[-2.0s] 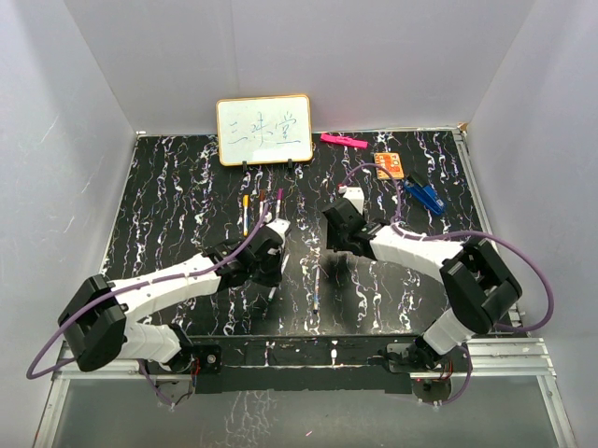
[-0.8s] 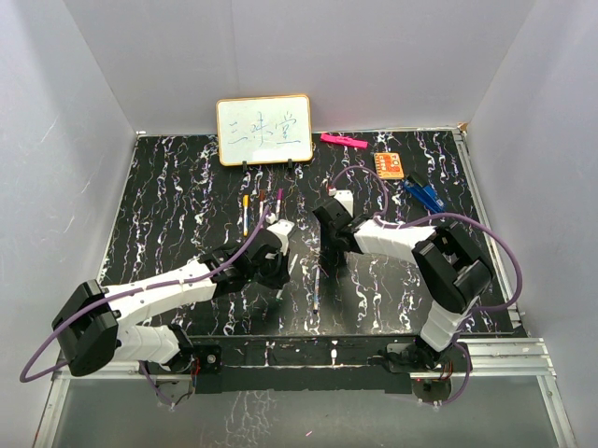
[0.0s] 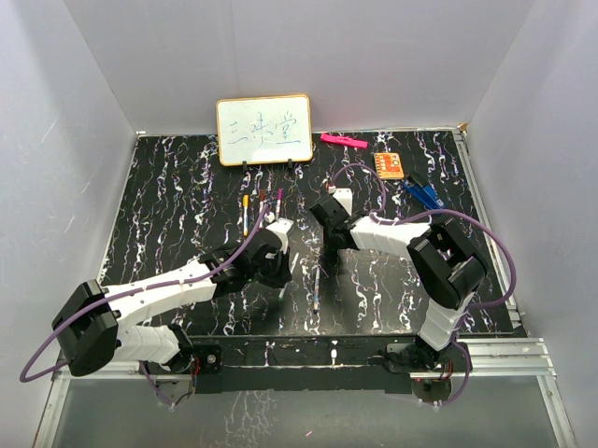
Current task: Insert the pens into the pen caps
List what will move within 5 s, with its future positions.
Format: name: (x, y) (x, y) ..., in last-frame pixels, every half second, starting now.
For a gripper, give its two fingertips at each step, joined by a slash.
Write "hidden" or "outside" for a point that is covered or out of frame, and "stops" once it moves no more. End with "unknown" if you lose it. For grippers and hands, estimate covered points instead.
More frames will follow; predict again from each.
white pen with green tip: (289, 275) (290, 275) (303, 269) (322, 257) (327, 251) (329, 247) (329, 247) (328, 246) (328, 245) stops
green pen cap: hidden hidden (334, 202) (328, 205) (331, 205) (333, 204) (333, 206) (332, 210) (331, 212) (329, 214) (325, 218)
robot's left gripper: (289, 276)/(290, 277) (289, 276)/(291, 276) (306, 266)/(307, 267) (325, 257)/(327, 257) (331, 249)/(332, 250) (331, 249)/(332, 250) (330, 249)/(331, 249) (329, 248)/(330, 249) (329, 243)/(330, 243) (328, 239)/(329, 240) (324, 239)/(325, 239)
robot's right gripper: (333, 242)/(337, 242) (334, 242)/(336, 242) (334, 210)/(336, 210) (328, 208)/(330, 208) (332, 207)/(334, 206) (332, 207)/(334, 206) (333, 206)/(335, 206) (333, 211)/(334, 211) (331, 212)/(332, 212) (328, 215)/(330, 215) (324, 220)/(325, 219)

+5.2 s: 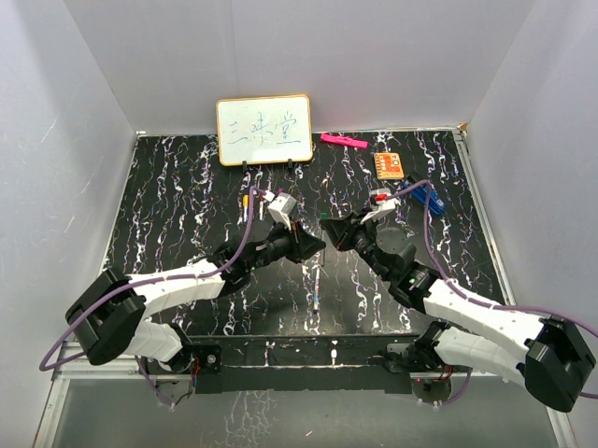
white pen with green tip: (323, 243) (307, 232) (301, 225) (291, 215) stops
green pen cap: (323, 219) (307, 210) (303, 204) hidden hidden hidden (293, 195) stops
robot's left gripper: (323, 239)/(324, 240) (312, 224)/(314, 224) (299, 228)/(301, 228) (293, 213)/(294, 213) (288, 211)/(291, 212) (285, 211)/(293, 212) (299, 227)/(308, 228) (306, 274)/(317, 280) (306, 287)/(319, 292) (308, 289)/(320, 293) (302, 288)/(311, 291)
robot's right gripper: (323, 221)/(324, 220) (321, 224)/(330, 223) (341, 197)/(370, 202) (345, 224)/(376, 231) (345, 230)/(376, 237) (343, 233)/(374, 239) (352, 226)/(385, 235) (376, 221)/(407, 234) (371, 221)/(402, 233) (369, 223)/(400, 235) (369, 225)/(399, 237)

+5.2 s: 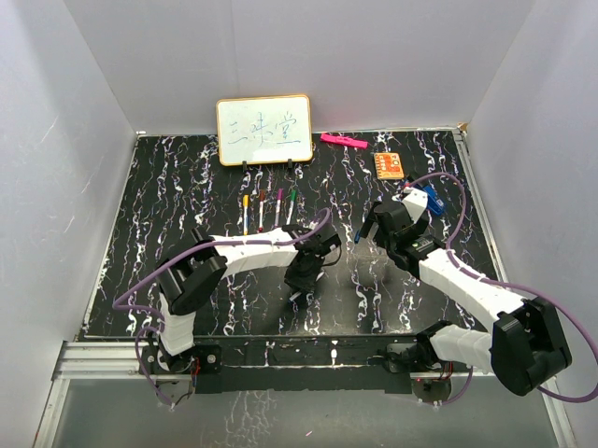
white pen with blue tip: (306, 286) (306, 286) (306, 285) (304, 284) (303, 283) (302, 280) (301, 274) stops
robot's left gripper: (297, 290)/(303, 292) (296, 290)/(302, 294) (296, 289)/(303, 292) (299, 283)/(304, 286) (300, 285)/(302, 286) (299, 283)/(300, 284) (302, 271)/(304, 272) stops
robot's right gripper: (368, 226)/(399, 238) (368, 226)/(398, 238) (367, 225)/(397, 237) (366, 226)/(396, 238) (366, 225)/(396, 237) (368, 233)/(392, 240) (359, 231)/(376, 236) (356, 232)/(369, 235) (354, 233)/(365, 235) (354, 231)/(363, 233) (357, 232)/(359, 233)

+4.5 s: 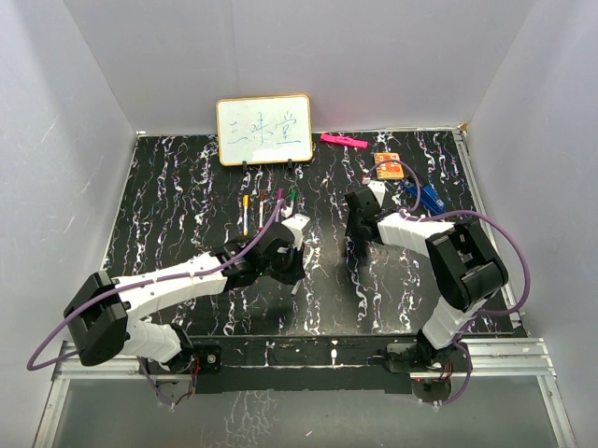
white pen with blue tip: (302, 273) (302, 272) (310, 268) (331, 260) (339, 255) (338, 252) (337, 251) (337, 251) (336, 251) (336, 248) (336, 245)
robot's left gripper: (302, 273)/(304, 274) (302, 272)/(303, 273) (310, 270)/(311, 270) (335, 261)/(336, 261) (340, 256)/(341, 257) (339, 253)/(340, 254) (339, 252)/(340, 253) (339, 252)/(340, 253) (337, 253)/(338, 254) (337, 250)/(338, 251) (337, 243)/(338, 243)
robot's right gripper: (353, 231)/(363, 233) (357, 232)/(359, 233) (351, 211)/(353, 211) (346, 212)/(348, 212) (345, 205)/(347, 205) (345, 204)/(347, 204) (345, 205)/(346, 205) (343, 206)/(344, 206) (342, 209)/(344, 208) (340, 213)/(341, 213) (339, 215)/(340, 214)

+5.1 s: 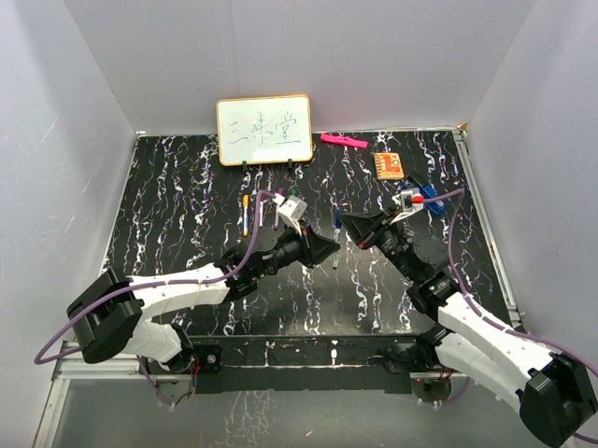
white pen with blue tip: (336, 245) (334, 242) (329, 248) (327, 267) (327, 259) (319, 221) (315, 216) (308, 211) stops
blue pen cap: (338, 219) (334, 219) (327, 225) (324, 245) (324, 234) (323, 193) hidden (309, 193) stops
robot's left gripper: (337, 242)/(338, 242) (334, 238)/(335, 238) (329, 237)/(330, 237) (299, 181)/(300, 181) (287, 194)/(288, 195) (268, 216)/(271, 216) (259, 225)/(263, 225) (257, 227)/(262, 227) (254, 228)/(262, 229) (233, 227)/(242, 226) (202, 234)/(213, 230)
robot's right gripper: (339, 214)/(341, 213) (335, 212)/(337, 211) (324, 217)/(326, 217) (323, 262)/(325, 262) (323, 232)/(325, 232) (321, 195)/(323, 195) (312, 191)/(314, 191) (309, 193)/(312, 193) (303, 190)/(318, 192) (349, 168)/(373, 175) (411, 181)/(440, 199)

